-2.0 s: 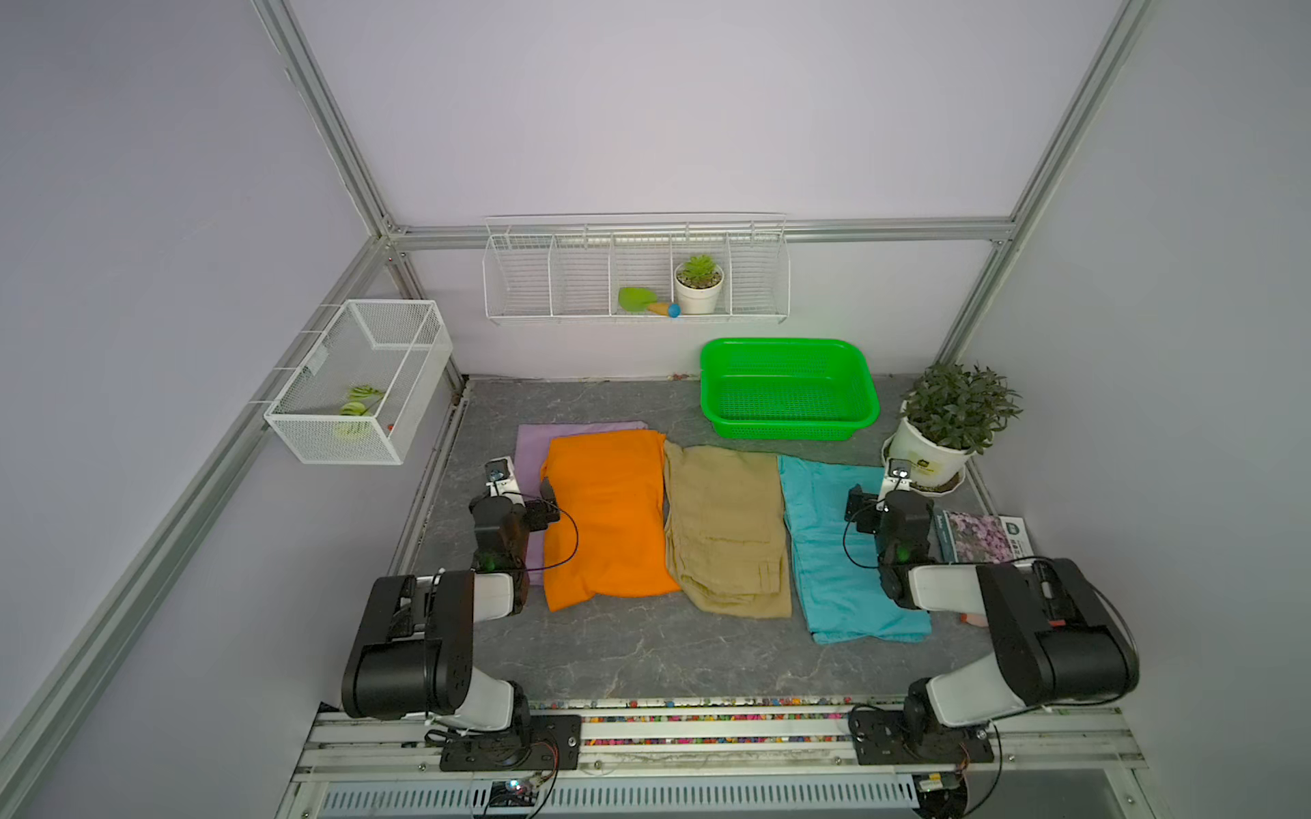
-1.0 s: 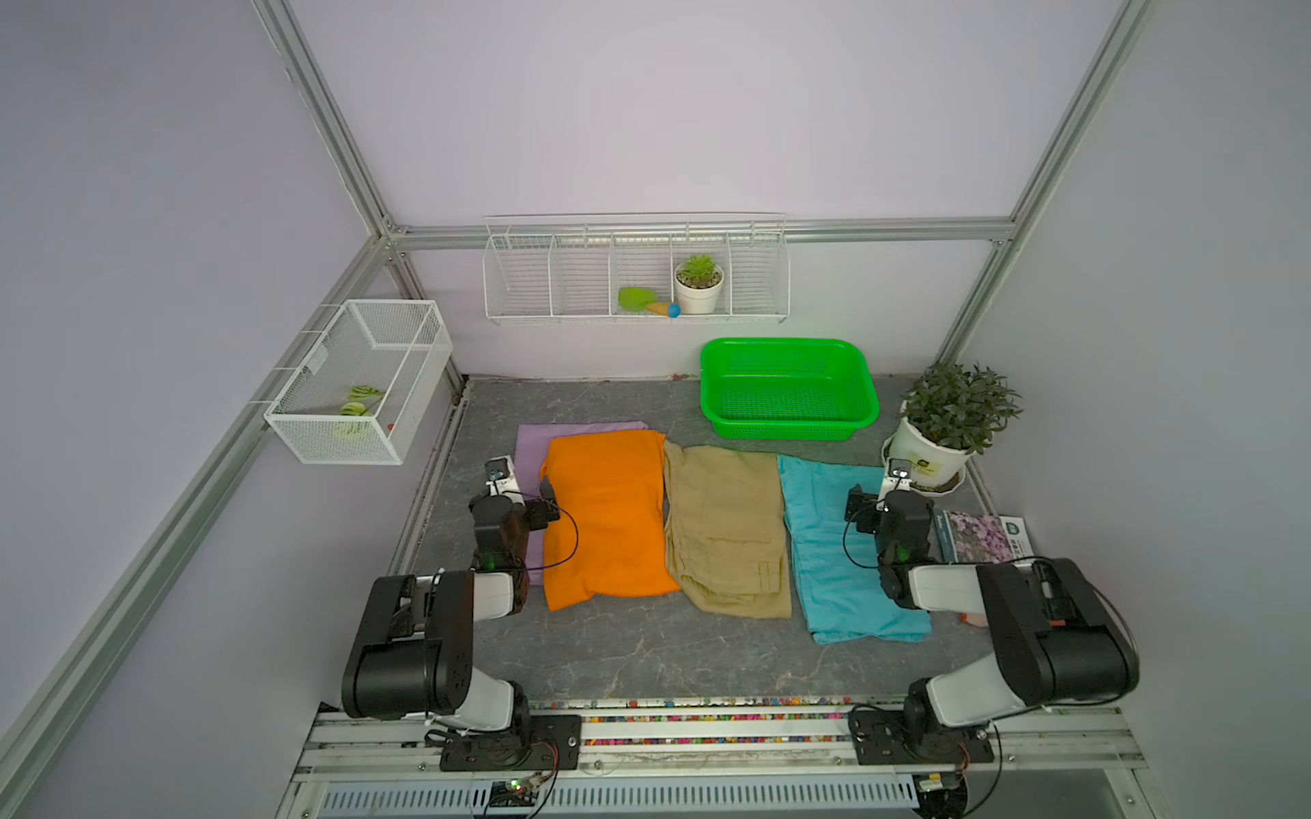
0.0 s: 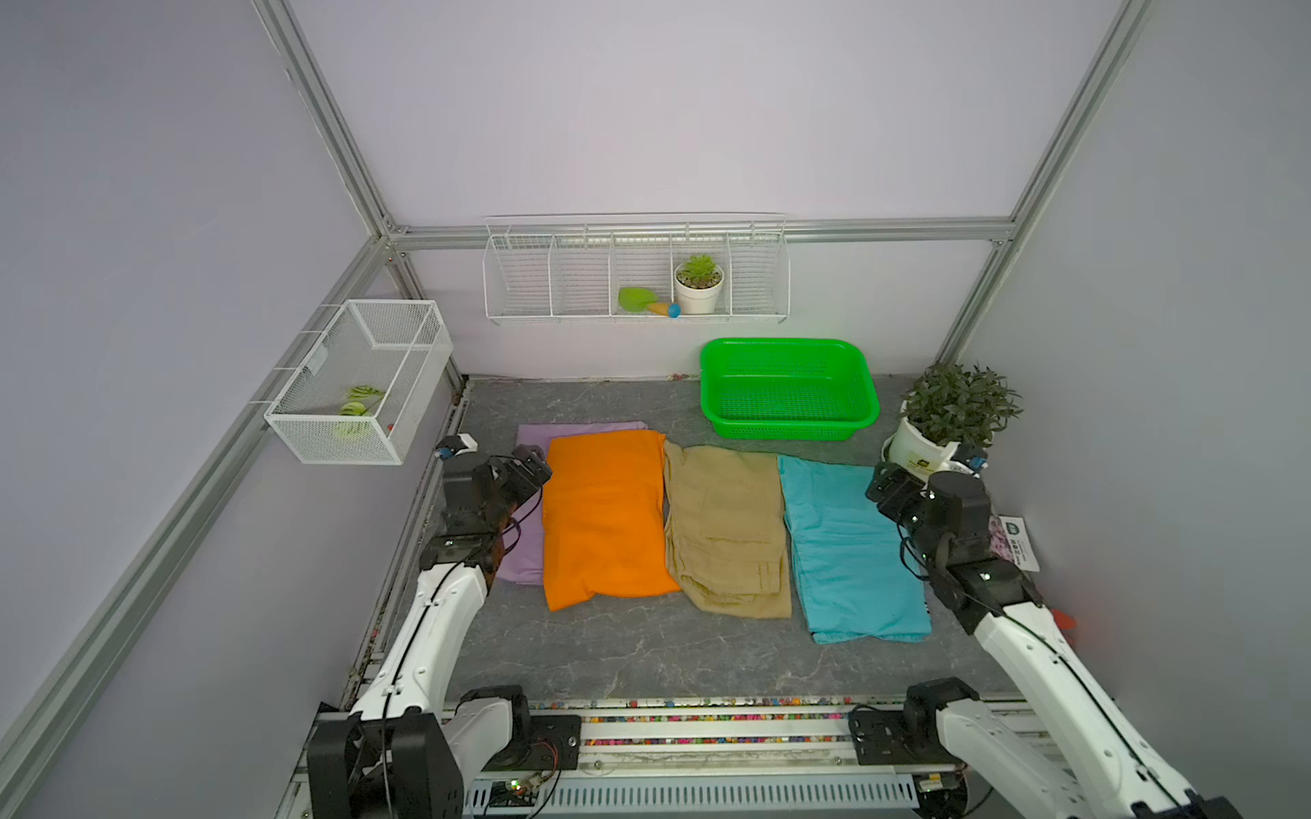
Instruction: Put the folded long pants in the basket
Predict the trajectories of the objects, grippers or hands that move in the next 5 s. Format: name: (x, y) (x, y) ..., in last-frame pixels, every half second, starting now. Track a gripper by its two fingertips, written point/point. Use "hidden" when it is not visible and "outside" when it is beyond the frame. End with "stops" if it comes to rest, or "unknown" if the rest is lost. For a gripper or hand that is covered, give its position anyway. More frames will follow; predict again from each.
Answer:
folded khaki pants: (727, 528) (727, 528) (727, 528) (727, 521) (729, 514) (811, 564) (817, 567) (817, 567) (803, 518) (780, 416) (793, 385)
robot's left gripper: (502, 484)/(538, 450) (536, 501)/(574, 478) (537, 507)/(575, 485) (538, 508)/(575, 487) (550, 510)/(585, 492) (626, 501)/(663, 496) (708, 546)/(732, 545) (737, 539)/(738, 539) (736, 482)/(737, 482) (722, 389)/(722, 389) (729, 379)/(729, 379)
robot's right gripper: (877, 466)/(916, 491) (751, 578)/(785, 608) (718, 579)/(741, 616) (734, 578)/(739, 588) (751, 533)/(759, 537) (890, 562)/(900, 564) (891, 561)/(901, 563) (889, 562)/(898, 564) (879, 527)/(888, 529) (850, 427)/(858, 429) (849, 369)/(856, 371)

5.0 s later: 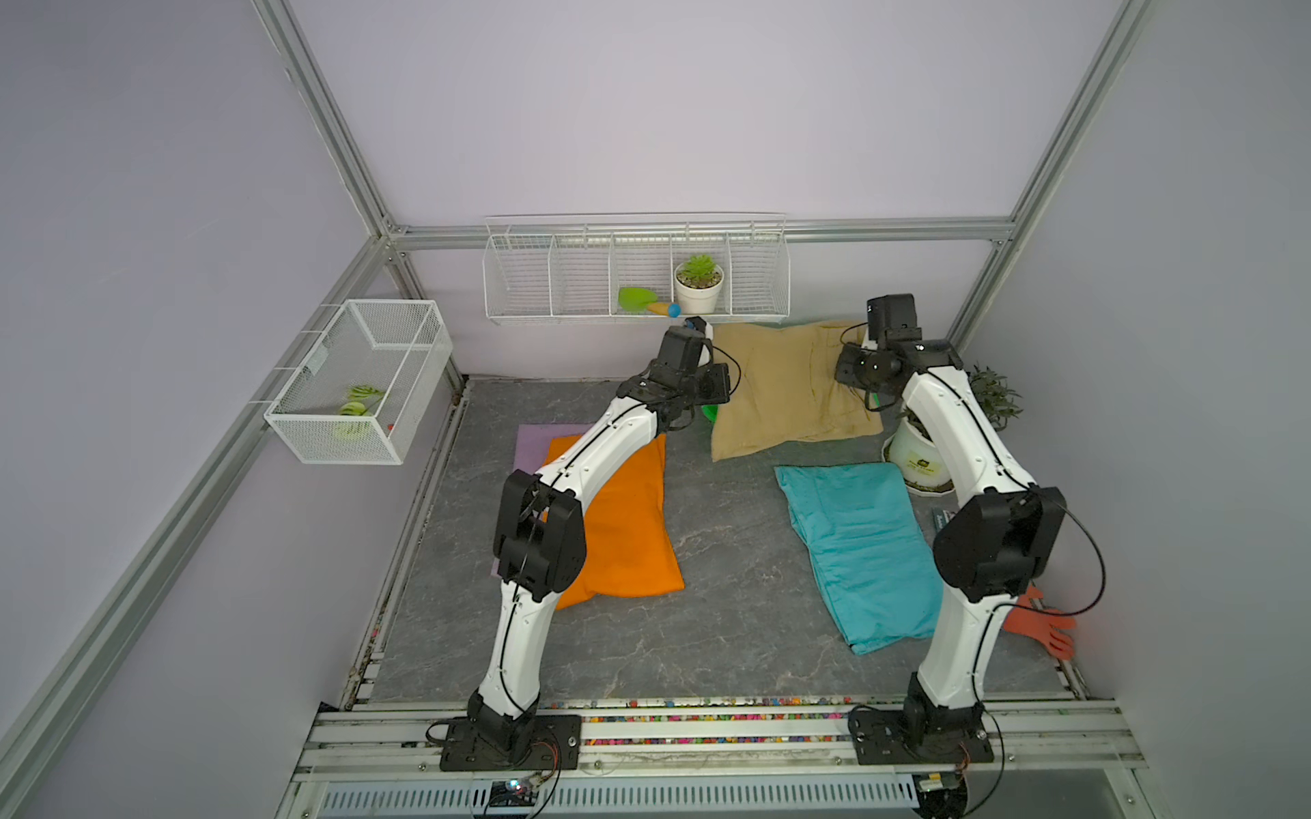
folded khaki pants: (793, 385) (789, 369) (764, 379) (741, 421) (720, 471) (739, 449) (753, 463) stops
folded turquoise pants: (866, 553) (866, 553) (866, 553) (871, 566) (881, 592) stops
green plastic basket: (789, 389) (789, 389) (791, 397) (776, 431) (750, 469) stops
robot's left gripper: (729, 379)/(729, 379) (735, 356)/(736, 356) (727, 350)/(727, 350) (690, 440)/(690, 440) (658, 476)/(658, 476) (665, 444)/(665, 444) (677, 473)/(677, 473) (674, 472)/(674, 472) (644, 447)/(675, 435) (575, 557)/(611, 534) (598, 622)/(625, 593)
robot's right gripper: (849, 369)/(856, 372) (841, 352)/(848, 354) (822, 391)/(829, 393) (779, 425)/(786, 427) (771, 459)/(777, 460) (803, 422)/(811, 424) (805, 435)/(813, 436) (801, 449)/(808, 449) (791, 430)/(818, 435) (778, 446)/(807, 449) (761, 501)/(789, 499)

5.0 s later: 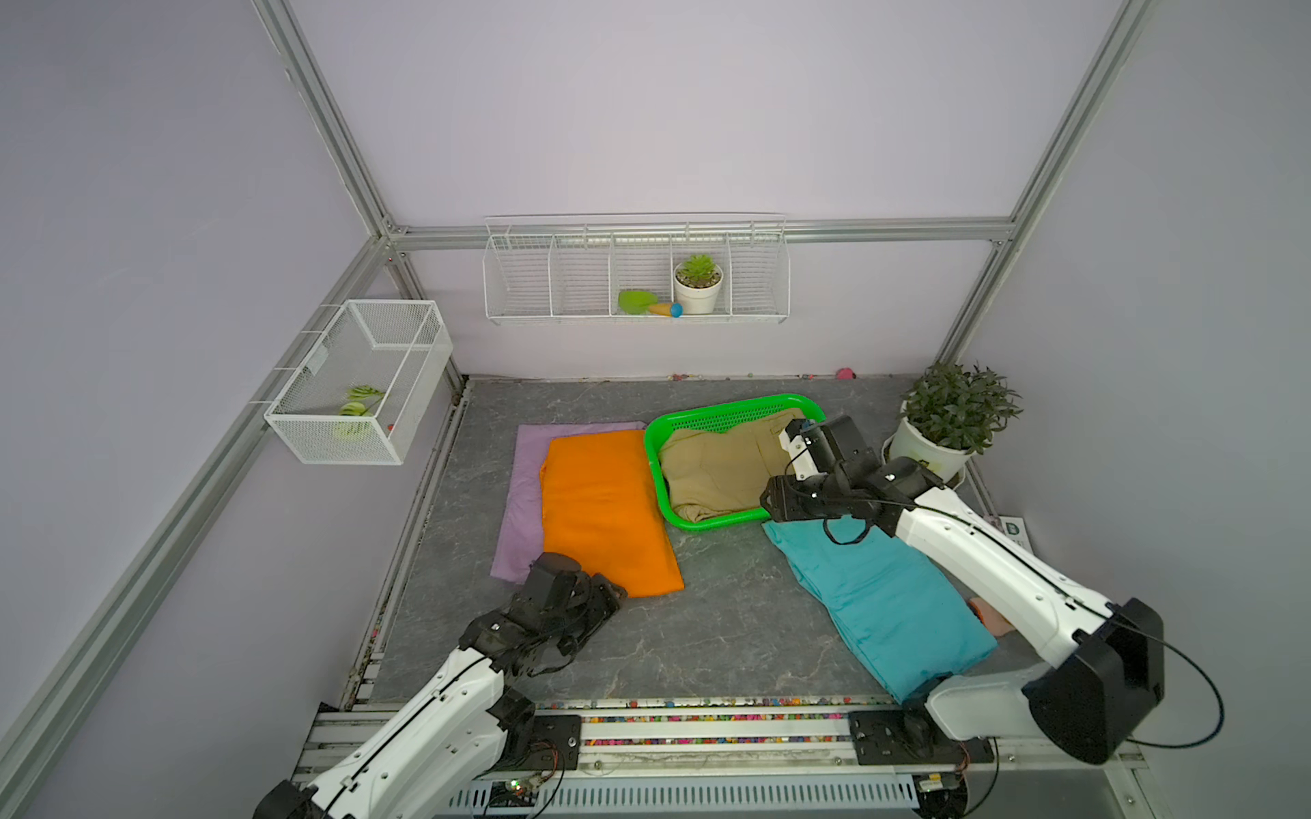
folded orange pants: (608, 518) (608, 518) (586, 514) (565, 522) (562, 532) (561, 536) (560, 536) (594, 561) (646, 594) (666, 594) (666, 594)
folded purple pants: (571, 504) (571, 504) (557, 500) (541, 504) (539, 510) (538, 512) (537, 512) (560, 546) (594, 593) (608, 600) (608, 600)
robot's left gripper: (598, 622)/(625, 593) (613, 605)/(628, 587) (567, 567)/(568, 566) (535, 565)/(542, 557) (508, 526)/(537, 501) (519, 545)/(548, 525) (520, 543)/(549, 524) (524, 543)/(553, 524) (543, 518)/(576, 501) (556, 555)/(587, 537) (561, 523)/(587, 512)
robot's right gripper: (761, 501)/(789, 499) (760, 501)/(789, 498) (759, 502)/(785, 499) (737, 522)/(762, 517) (673, 581)/(705, 572) (594, 593)/(628, 593) (576, 591)/(599, 592) (605, 603)/(612, 602) (727, 611)/(734, 609) (737, 596)/(744, 594) (737, 596)/(744, 594)

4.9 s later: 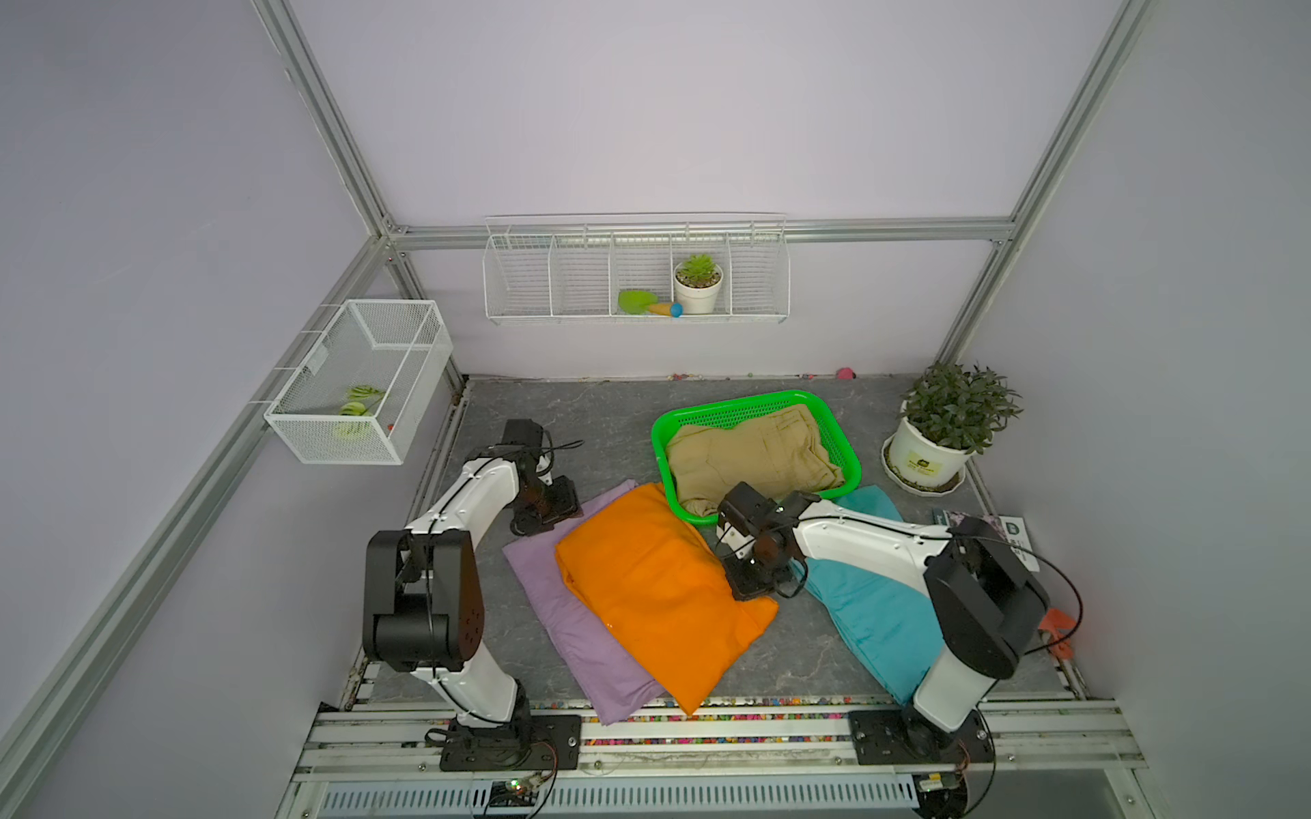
folded orange pants: (666, 594) (666, 594) (662, 592) (650, 584) (636, 578) (619, 576) (606, 573) (615, 553) (670, 493) (729, 459) (756, 454)
folded purple pants: (608, 600) (608, 600) (606, 599) (595, 597) (587, 596) (573, 593) stops
robot's left gripper: (555, 527)/(583, 514) (567, 530)/(593, 520) (580, 535)/(588, 532) (567, 534)/(568, 534) (545, 540)/(546, 540) (536, 540)/(537, 540) (525, 532)/(526, 532) (507, 512)/(508, 511) (520, 478)/(520, 477) (650, 445)/(651, 445) (683, 453)/(684, 453)
robot's right gripper: (737, 596)/(744, 594) (737, 596)/(744, 594) (737, 596)/(743, 594) (740, 568)/(774, 563) (712, 604)/(746, 615) (676, 597)/(699, 613) (668, 598)/(674, 602) (671, 571)/(679, 573) (719, 494)/(726, 495) (790, 438)/(798, 440) (801, 425)/(809, 426)

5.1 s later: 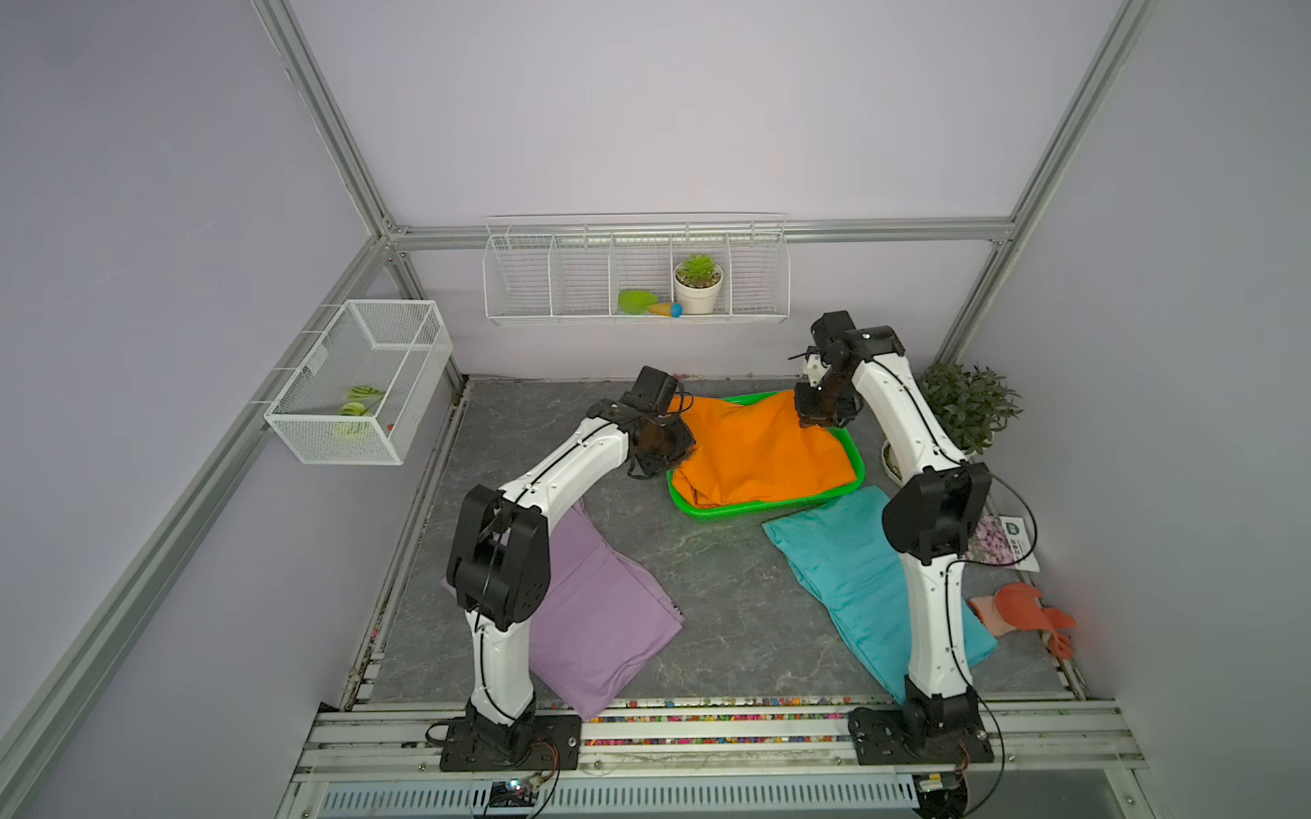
folded orange pants: (760, 452) (766, 455) (768, 455) (691, 465) stops
green plastic basket: (762, 455) (768, 455) (768, 455) (696, 465) (685, 467) stops
robot's left gripper: (687, 456)/(688, 455) (694, 469)/(695, 469) (693, 476)/(694, 476) (602, 482)/(603, 481) (602, 468)/(603, 468) (606, 501)/(607, 500) (601, 495)/(606, 491) (563, 471)/(592, 451) (521, 537)/(549, 516) (516, 548)/(541, 529) (514, 544)/(538, 526)
robot's right gripper: (804, 424)/(812, 424) (812, 435)/(819, 434) (814, 436)/(821, 436) (738, 454)/(745, 454) (745, 438)/(753, 439) (748, 449)/(755, 450) (743, 443)/(750, 444) (752, 418)/(778, 419) (716, 556)/(745, 556) (651, 648)/(685, 657) (595, 648)/(621, 665)

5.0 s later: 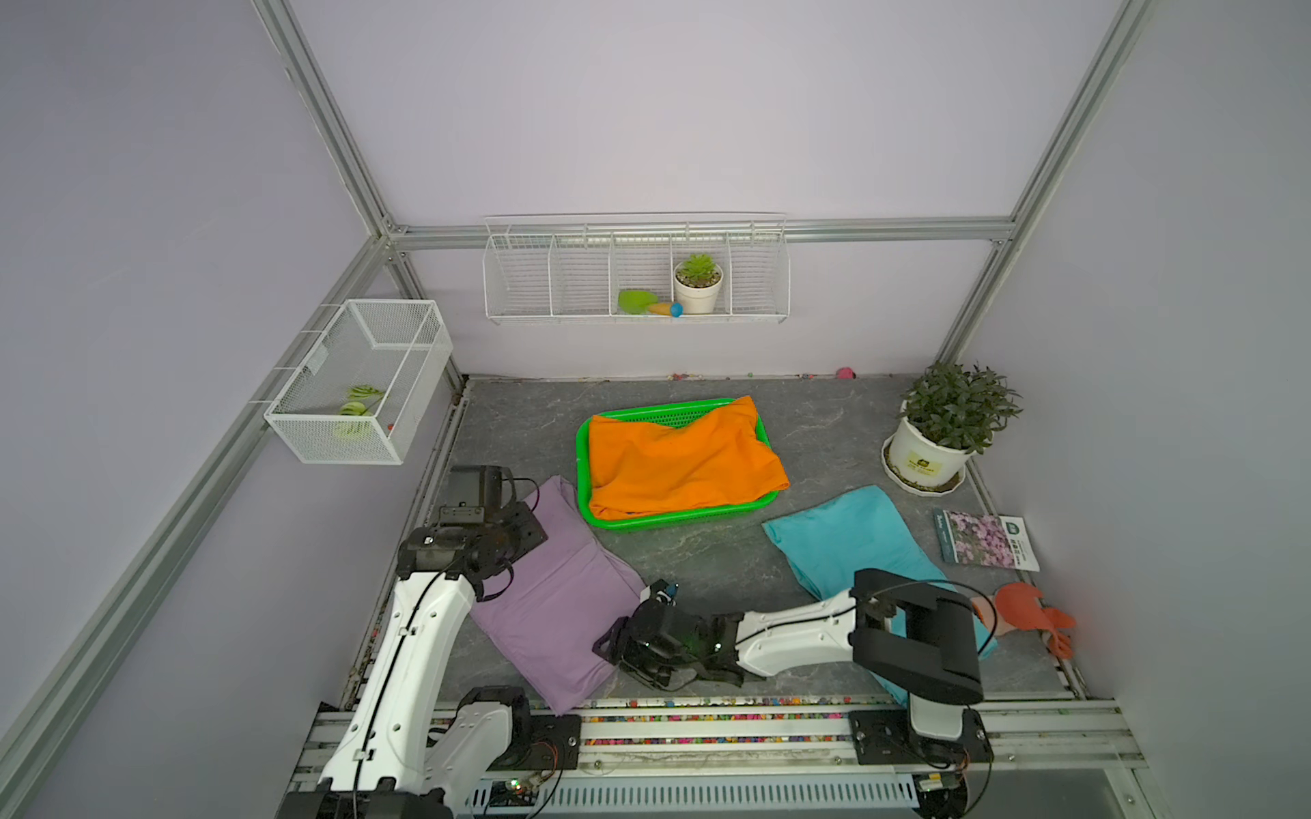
folded purple pants: (553, 592) (543, 567) (615, 600) (660, 604) (659, 605) (671, 608) (702, 607) (700, 599) (697, 591) (693, 504) (683, 445)
robot's left gripper: (514, 544)/(538, 526) (514, 545)/(538, 527) (515, 550)/(544, 528) (539, 570)/(561, 548) (539, 567)/(561, 546) (556, 580)/(578, 558) (587, 624)/(611, 606) (608, 625)/(608, 625) (600, 600)/(600, 600) (603, 485)/(603, 485) (591, 439)/(591, 439)
robot's right gripper: (595, 648)/(621, 665) (608, 619)/(609, 619) (721, 605)/(722, 606) (746, 596)/(774, 600) (734, 608)/(756, 603) (754, 596)/(759, 594) (779, 592)/(785, 590) (779, 591)/(785, 590) (780, 598)/(786, 596) (789, 494)/(796, 493) (749, 433)/(754, 434)

